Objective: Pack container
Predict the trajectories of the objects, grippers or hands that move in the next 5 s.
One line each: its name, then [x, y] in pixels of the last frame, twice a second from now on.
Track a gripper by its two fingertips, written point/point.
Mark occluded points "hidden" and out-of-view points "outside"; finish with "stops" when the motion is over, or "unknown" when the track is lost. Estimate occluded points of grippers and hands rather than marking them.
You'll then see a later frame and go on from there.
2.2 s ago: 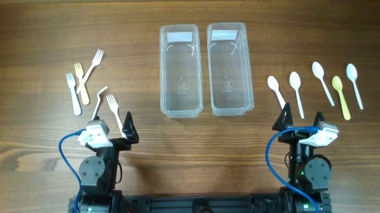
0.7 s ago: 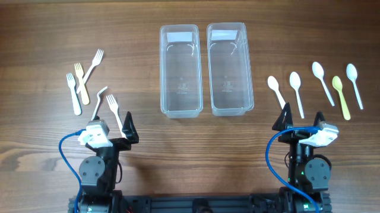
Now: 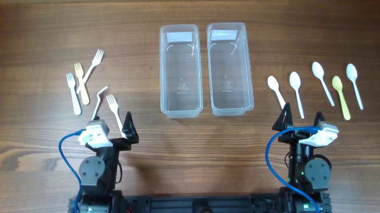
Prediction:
robot's right gripper: [288, 104]/[317, 112] [284, 105]/[314, 112] [273, 105]/[305, 107] [280, 68]/[316, 69] [270, 70]/[304, 65] [261, 80]/[292, 76] [269, 81]/[295, 75] [274, 88]/[293, 83] [271, 91]/[289, 86] [268, 97]/[285, 92] [271, 96]/[285, 92]

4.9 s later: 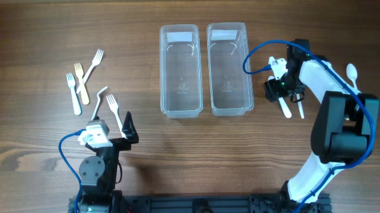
white plastic spoon, wide handle: [279, 96] [280, 96] [281, 94] [284, 80] [263, 55] [231, 48] [221, 58] [224, 70] [225, 73] stops
robot's right gripper: [269, 97]/[285, 91] [276, 95]/[283, 93] [278, 94]/[281, 94] [281, 81]/[283, 80] [267, 40]/[269, 40] [219, 43]/[221, 43] [218, 53]/[220, 53] [222, 64]/[226, 63] [219, 63]/[236, 61] [293, 43]/[316, 43] [299, 78]/[321, 79]

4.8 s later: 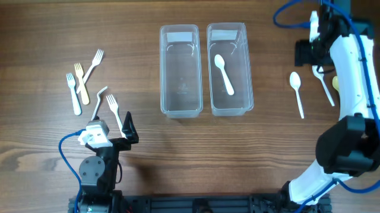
white plastic spoon: [297, 94] [297, 94] [297, 94] [297, 94] [296, 94] [300, 83] [271, 54] [241, 46] [220, 57] [217, 81] [216, 83]
robot's right gripper: [299, 64]/[322, 63] [294, 92]/[312, 92] [291, 93]/[307, 92] [291, 92]/[302, 91] [295, 92]/[298, 92] [299, 85]/[299, 85] [282, 40]/[283, 40] [221, 38]/[222, 38] [218, 54]/[219, 54] [212, 61]/[229, 57] [268, 41]/[292, 39]

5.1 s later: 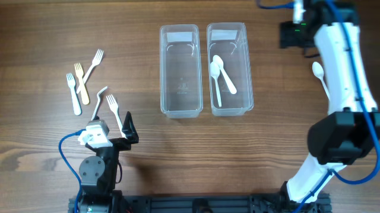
white plastic spoon: [323, 83] [323, 83] [323, 83] [323, 83] [323, 83] [322, 83] [319, 83] [311, 74] [285, 52] [248, 33] [227, 46]
robot's right gripper: [287, 41]/[312, 40] [334, 56]/[361, 56] [332, 70]/[355, 70] [318, 77]/[338, 77] [308, 80]/[325, 78] [309, 81]/[325, 79] [316, 79]/[321, 79] [312, 75]/[313, 75] [286, 44]/[287, 44] [238, 30]/[239, 30] [226, 42]/[228, 42]

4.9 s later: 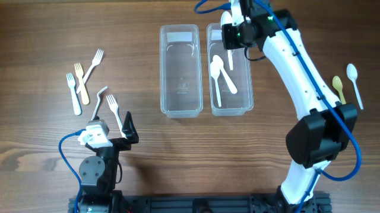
white plastic spoon: [228, 40] [224, 73] stops
yellow plastic spoon: [341, 98] [341, 98] [341, 98] [341, 98] [341, 98] [340, 98] [339, 98] [335, 96] [330, 93] [324, 89] [303, 46]
robot's right gripper: [227, 39]/[228, 39] [223, 62]/[231, 61] [249, 52]/[265, 51] [324, 68]/[343, 67] [345, 90]/[371, 93] [333, 99]/[356, 100] [330, 99]/[344, 100] [332, 97]/[338, 98] [320, 90]/[323, 90] [323, 86]/[325, 86] [300, 43]/[302, 43]

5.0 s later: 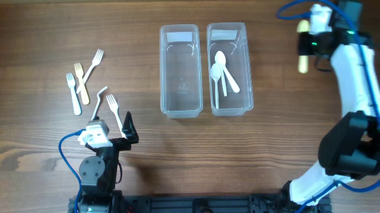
white plastic spoon: [216, 85] [216, 85] [216, 85] [217, 87] [220, 91] stops
yellow plastic spoon: [303, 46] [232, 51] [224, 57] [221, 74] stops
white plastic spoon: hidden [355, 86] [355, 86] [355, 86] hidden [355, 86] [355, 86] [355, 86] [350, 83] [343, 79] [337, 75]
robot's right gripper: [300, 43]/[302, 43] [228, 49]/[230, 48] [222, 53]/[224, 53] [213, 57]/[229, 53] [288, 45]/[311, 43] [364, 71]/outside [349, 81]/[374, 83] [343, 85]/[366, 86] [346, 85]/[358, 86] [347, 84]/[350, 84] [337, 71]/[338, 71]

